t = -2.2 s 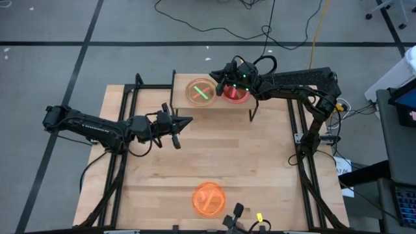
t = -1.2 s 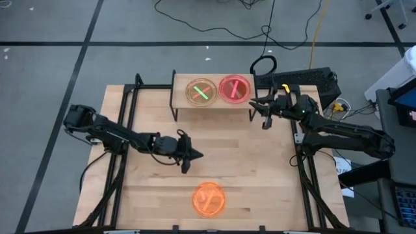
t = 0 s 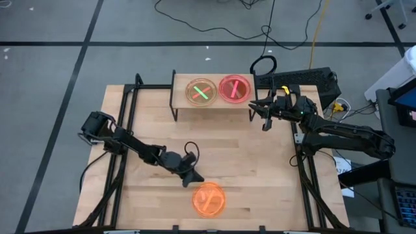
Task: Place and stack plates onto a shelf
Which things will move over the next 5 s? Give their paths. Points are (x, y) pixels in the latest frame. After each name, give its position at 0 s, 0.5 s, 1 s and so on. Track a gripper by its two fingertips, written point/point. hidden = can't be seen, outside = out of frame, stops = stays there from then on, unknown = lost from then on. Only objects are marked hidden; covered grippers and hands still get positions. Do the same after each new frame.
orange translucent plate: (209, 200) (209, 200) (209, 200) (206, 197) (204, 194) (202, 192) (202, 192) (202, 192) (203, 188) (208, 177) (208, 141)
robot's left gripper: (204, 181)/(204, 181) (199, 184)/(199, 185) (199, 181)/(200, 184) (201, 184)/(203, 187) (200, 182)/(202, 185) (200, 174)/(201, 177) (195, 175)/(197, 178) (196, 175)/(197, 178) (198, 178)/(198, 179) (202, 168)/(202, 168) (197, 131)/(197, 131)

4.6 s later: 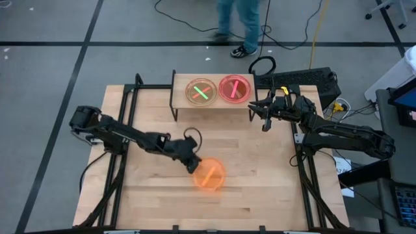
orange translucent plate: (209, 175) (207, 133) (203, 111) (199, 89) (200, 88) (201, 89) stops
robot's left gripper: (201, 162)/(201, 162) (196, 123)/(196, 123) (186, 91)/(186, 91) (180, 81)/(180, 81) (186, 82)/(186, 82) (186, 83)/(187, 84) stops

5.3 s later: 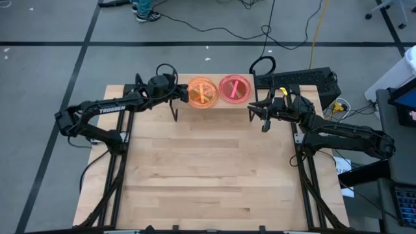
robot's left gripper: (187, 85)/(188, 86) (187, 85)/(188, 86) (187, 85)/(188, 86) (187, 85)/(189, 85) (189, 84)/(190, 85) (187, 84)/(191, 86) (188, 79)/(192, 81) (200, 92)/(203, 95) (208, 108)/(210, 113) (208, 114)/(211, 120) (208, 120)/(210, 125)

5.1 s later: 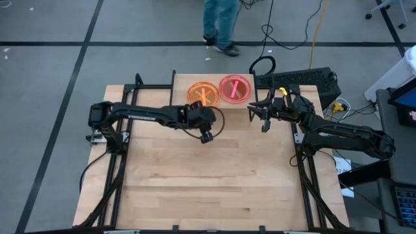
orange translucent plate: (203, 96) (203, 94) (202, 92) (202, 90) stops
green translucent plate: (203, 96) (203, 95) (202, 93) (202, 91) stops
robot's left gripper: (210, 120)/(211, 124) (208, 110)/(210, 113) (204, 107)/(205, 110) (203, 106)/(204, 110) (202, 106)/(204, 110) (201, 103)/(203, 106) (200, 112)/(201, 115) (187, 106)/(189, 110) (173, 113)/(174, 117) (163, 121)/(164, 125) (163, 128)/(163, 131)
robot's right gripper: (248, 106)/(248, 103) (248, 107)/(248, 104) (247, 107)/(248, 105) (247, 107)/(248, 105) (247, 107)/(248, 105) (247, 108)/(248, 105) (250, 106)/(250, 103) (265, 102)/(266, 100) (274, 109)/(275, 106) (274, 111)/(274, 111) (264, 117)/(264, 116)

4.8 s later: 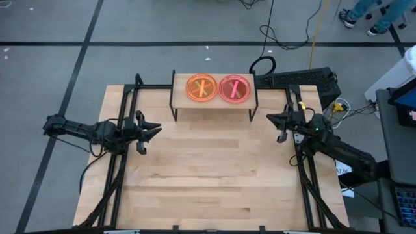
robot's left gripper: (162, 125)/(162, 129) (164, 133)/(164, 137) stops

